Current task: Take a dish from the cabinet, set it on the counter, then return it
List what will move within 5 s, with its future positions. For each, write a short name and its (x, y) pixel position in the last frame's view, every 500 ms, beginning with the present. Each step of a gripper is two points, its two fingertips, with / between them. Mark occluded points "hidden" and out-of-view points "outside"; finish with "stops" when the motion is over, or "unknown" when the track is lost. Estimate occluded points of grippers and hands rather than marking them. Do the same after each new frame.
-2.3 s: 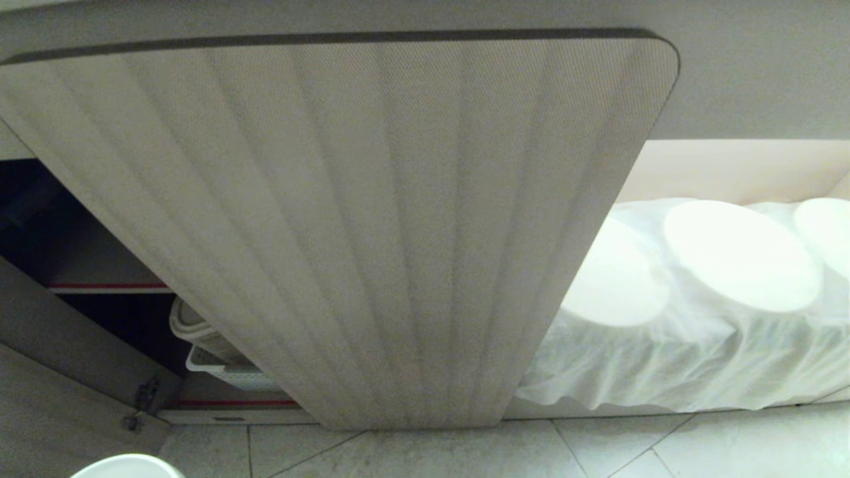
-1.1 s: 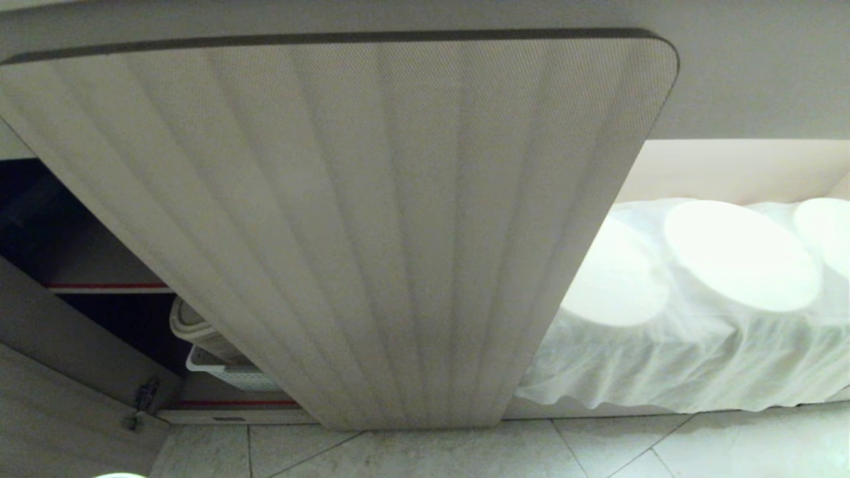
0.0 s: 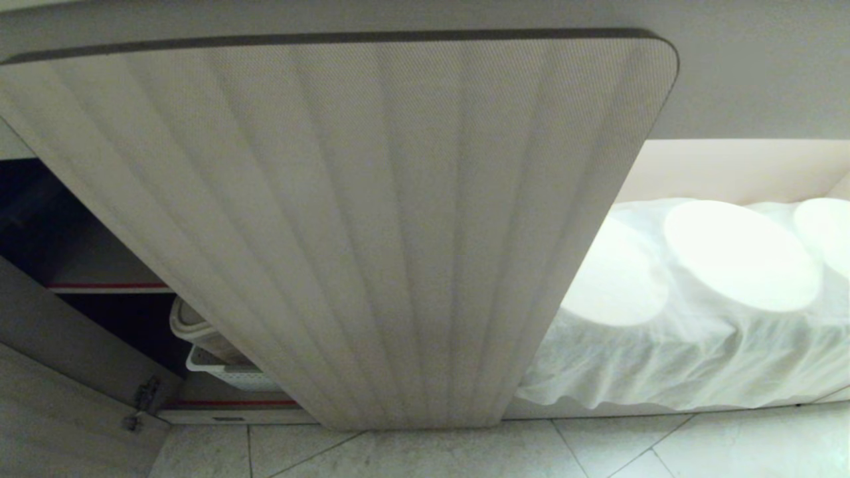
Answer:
white bowl: hidden hidden hidden hidden (121, 477) (147, 466) (158, 451) (182, 414) (202, 408) (231, 370) (241, 351)
robot's left gripper: outside outside outside outside outside outside outside (146, 434)/(153, 427) (164, 429)/(171, 422) (194, 397)/(201, 391) (212, 373)/(217, 366)

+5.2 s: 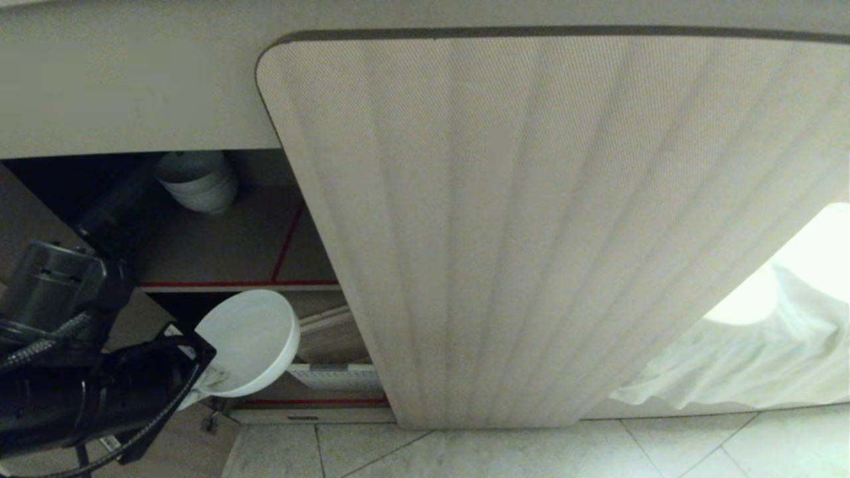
white bowl: (244, 344) (239, 328) (241, 329) (246, 324) (254, 316) (259, 298) (258, 289) (260, 280) (262, 270) (263, 262) (265, 257)
robot's left gripper: (212, 374)/(217, 367) (209, 358)/(214, 351) (210, 359)/(215, 352) (216, 353)/(221, 347) (221, 345)/(226, 339) (228, 325)/(232, 319) (228, 319)/(232, 313) (230, 305)/(234, 300) (230, 299)/(234, 294) (233, 288)/(237, 283) (236, 282)/(240, 277)

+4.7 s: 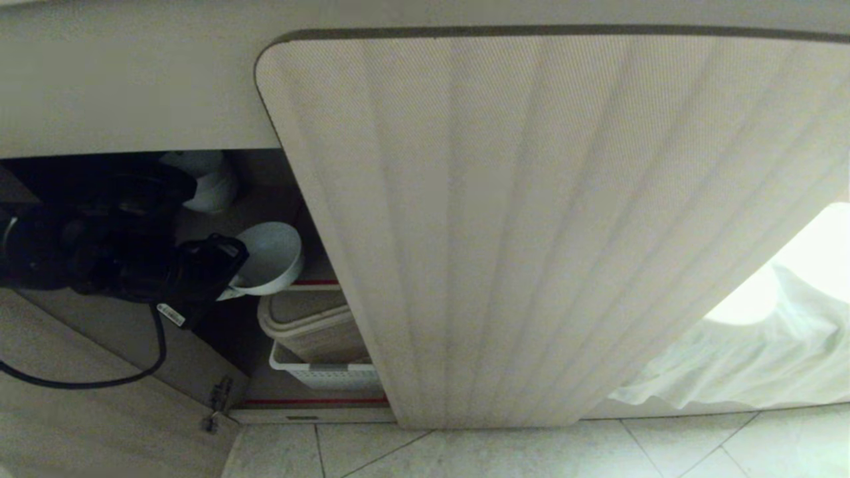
robot's left gripper: (234, 286)/(238, 281) (238, 281)/(241, 276) (239, 281)/(243, 276) (239, 280)/(242, 275) (239, 275)/(242, 270) (240, 276)/(244, 271) (242, 277)/(245, 272) (245, 271)/(248, 267) (246, 273)/(249, 268) (247, 273)/(250, 268) (240, 282)/(257, 259)

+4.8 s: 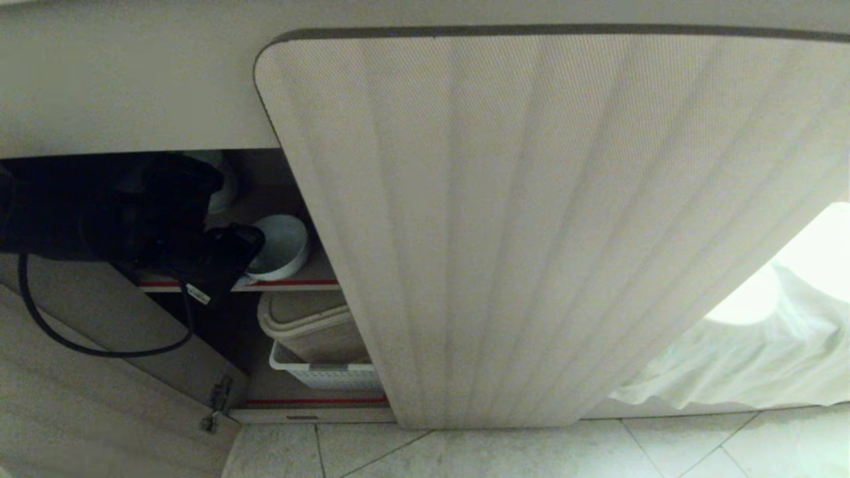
robot's left gripper: (245, 276)/(252, 266) (236, 282)/(261, 246) (233, 278)/(263, 232) (230, 281)/(262, 230) (226, 280)/(258, 227) (222, 284)/(257, 231) (219, 279)/(254, 226) (211, 278)/(249, 225) (195, 294)/(243, 243) (191, 288)/(228, 250) (204, 276)/(206, 275)

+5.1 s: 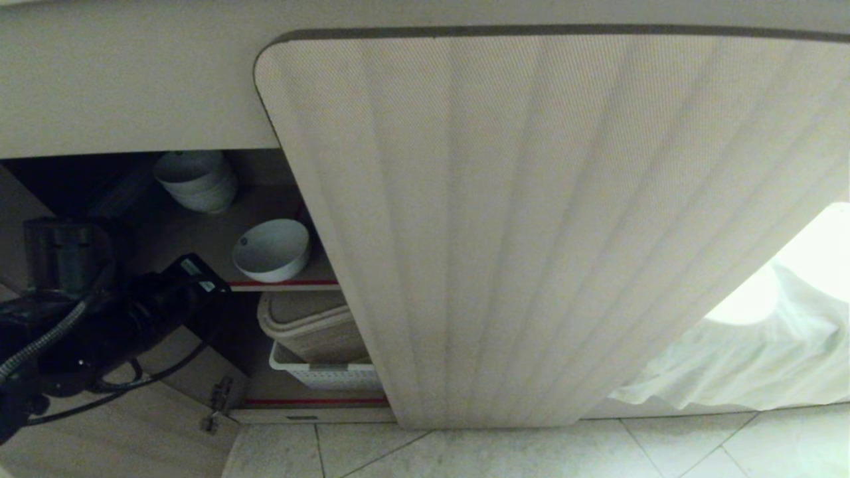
robot's left gripper: (202, 278)/(203, 276) (190, 288)/(191, 287) (177, 314)/(179, 313) (160, 333)/(162, 331) (130, 366)/(132, 365) (93, 386)/(96, 384) (44, 437)/(46, 436) outside outside outside outside

